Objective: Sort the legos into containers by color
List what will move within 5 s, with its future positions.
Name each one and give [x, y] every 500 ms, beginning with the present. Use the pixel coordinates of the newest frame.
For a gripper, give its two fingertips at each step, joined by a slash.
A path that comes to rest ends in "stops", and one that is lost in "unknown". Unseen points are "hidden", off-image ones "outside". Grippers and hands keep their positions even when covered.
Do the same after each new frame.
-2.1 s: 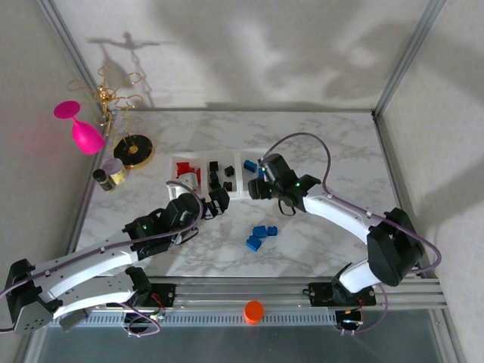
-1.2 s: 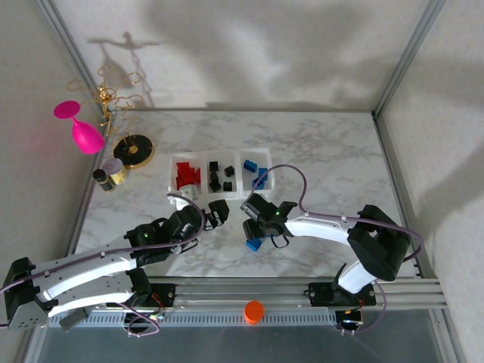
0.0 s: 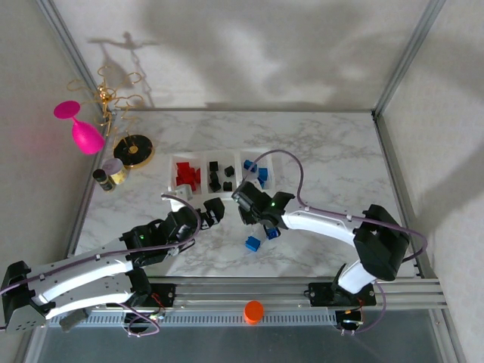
robot's left gripper: [193, 207]/[218, 200] [189, 190]/[214, 181] [187, 188]/[212, 180] [190, 189]/[215, 181] [202, 196]/[227, 191] [207, 209]/[231, 204] [206, 210]/[231, 205] [205, 210]/[231, 205] [203, 201]/[228, 195] [193, 193]/[218, 185] [187, 193]/[212, 184]
robot's right gripper: [247, 211]/[257, 208] [251, 162]/[261, 160] [250, 163]/[261, 161] [251, 156]/[266, 154] [264, 184]/[281, 182] [263, 221]/[282, 218] [264, 231]/[279, 228] [266, 230]/[274, 229] [260, 201]/[269, 199] [250, 178]/[258, 176] [245, 176]/[258, 174]

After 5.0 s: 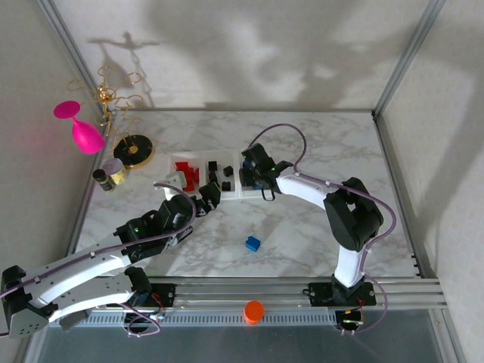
blue lego brick: [253, 244] [253, 244] [253, 244] hidden hidden hidden hidden hidden hidden hidden [254, 169]
robot's left gripper: [187, 193]/[212, 184] [189, 193]/[214, 185] [194, 206]/[218, 200] [190, 211]/[214, 204] [188, 212]/[212, 204] [186, 212]/[210, 204] [184, 197]/[209, 189] [178, 188]/[204, 178] [173, 186]/[198, 176] [120, 186]/[146, 168] [120, 190]/[145, 177]
robot's right gripper: [245, 176]/[258, 174] [248, 167]/[262, 165] [247, 213]/[265, 206] [247, 247]/[266, 236] [249, 247]/[263, 238] [249, 239]/[257, 235] [248, 192]/[256, 190] [249, 163]/[257, 162] [246, 158]/[262, 156] [319, 149]/[346, 158] [334, 174]/[359, 184]

